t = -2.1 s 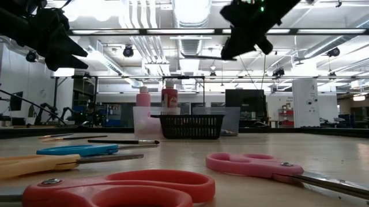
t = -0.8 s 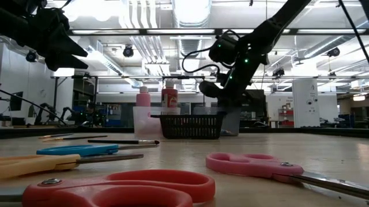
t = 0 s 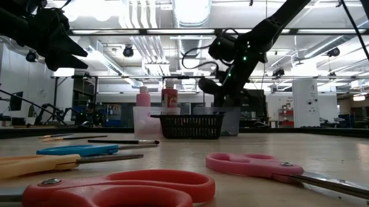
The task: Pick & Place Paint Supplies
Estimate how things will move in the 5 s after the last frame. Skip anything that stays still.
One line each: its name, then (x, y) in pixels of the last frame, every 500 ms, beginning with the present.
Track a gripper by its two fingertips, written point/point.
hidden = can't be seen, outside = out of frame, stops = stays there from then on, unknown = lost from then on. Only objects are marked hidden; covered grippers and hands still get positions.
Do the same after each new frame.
black paintbrush with silver ferrule: (123, 142) (123, 142) (123, 142) (123, 142) (123, 142) (123, 142) (123, 142) (123, 142) (124, 142) (122, 130) (122, 101)
robot's right gripper: (213, 113)/(218, 114) (206, 74)/(210, 76) (197, 43)/(200, 46) (184, 32)/(186, 37) (138, 77)/(142, 80) (123, 121)/(128, 122) (136, 142)/(142, 142) (146, 150)/(151, 148) (148, 153)/(149, 153) (146, 144)/(146, 144) (136, 103)/(136, 104)

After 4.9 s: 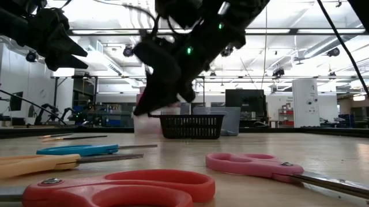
black paintbrush with silver ferrule: (118, 111) (148, 36) (206, 24) (222, 60) (220, 87) (218, 114) (218, 131) stops
robot's right gripper: (136, 113)/(136, 113) (165, 38)/(166, 39) (217, 25)/(218, 26) (230, 61)/(230, 61) (217, 100)/(217, 101) (211, 113)/(214, 114) (210, 114)/(216, 116) (200, 67)/(204, 70) (222, 41)/(224, 45) (260, 22)/(258, 27) (271, 27)/(269, 33)

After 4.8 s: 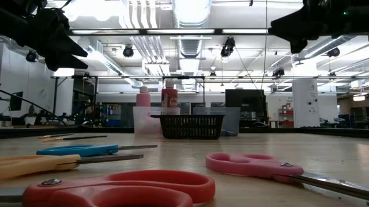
robot's left gripper: (87, 68)/(87, 57) (87, 68)/(87, 57) (87, 68)/(87, 57) (87, 69)/(94, 49) (95, 57)/(102, 35) (87, 81)/(103, 69) (87, 101)/(104, 99) (81, 130)/(99, 128) (75, 140)/(92, 137) (75, 140)/(82, 140) (77, 140)/(78, 140)

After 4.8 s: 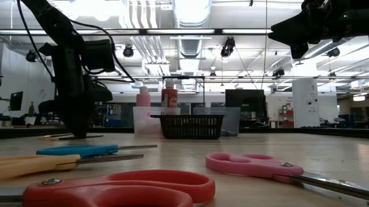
paintbrush with orange bristles: (72, 138) (73, 131) (74, 123) (109, 96) (154, 65) (207, 63) (238, 101) (235, 135) (233, 140) stops
black plastic basket: (191, 126) (191, 126) (191, 126) (191, 126) (191, 126) (191, 126) (191, 125) (191, 119) (191, 119) (194, 124) (192, 126)
robot's left gripper: (76, 140)/(79, 140) (77, 140)/(78, 140) (81, 126)/(81, 126) (119, 82)/(119, 82) (158, 53)/(158, 53) (215, 56)/(215, 56) (242, 102)/(242, 102) (239, 131)/(239, 131) (236, 132)/(239, 130) (240, 116)/(247, 111) (233, 69)/(239, 63)

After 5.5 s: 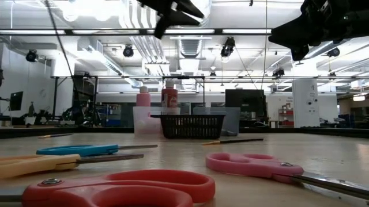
robot's left gripper: (200, 25)/(203, 18) (142, 9)/(143, 3) outside (101, 2)/outside (100, 14)/(98, 8) (101, 25)/(99, 20) (95, 44)/(93, 40) (85, 63)/(83, 59) stops
robot's right gripper: (271, 33)/(268, 39) (271, 33)/(268, 38) (271, 33)/(268, 39) (271, 33)/(268, 38) (271, 33)/(268, 38) (271, 33)/(268, 38) (271, 33)/(268, 38) (271, 33)/(268, 38) (270, 27)/(268, 34) (270, 13)/(265, 19) (251, 54)/(247, 57)

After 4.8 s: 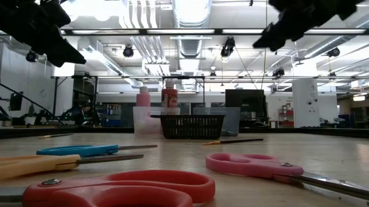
paintbrush with orange bristles: (233, 141) (233, 141) (233, 141) (233, 141) (233, 141) (231, 127) (228, 110) (225, 92) (212, 57) (213, 82) (215, 107)
robot's right gripper: (258, 42)/(254, 46) (250, 79)/(244, 81) (252, 127)/(245, 126) (252, 139)/(245, 137) (255, 146)/(247, 144) (254, 147)/(253, 146) (253, 139)/(252, 139) (241, 97)/(241, 97) (225, 63)/(225, 64) (221, 91)/(221, 91) (219, 114)/(220, 114)

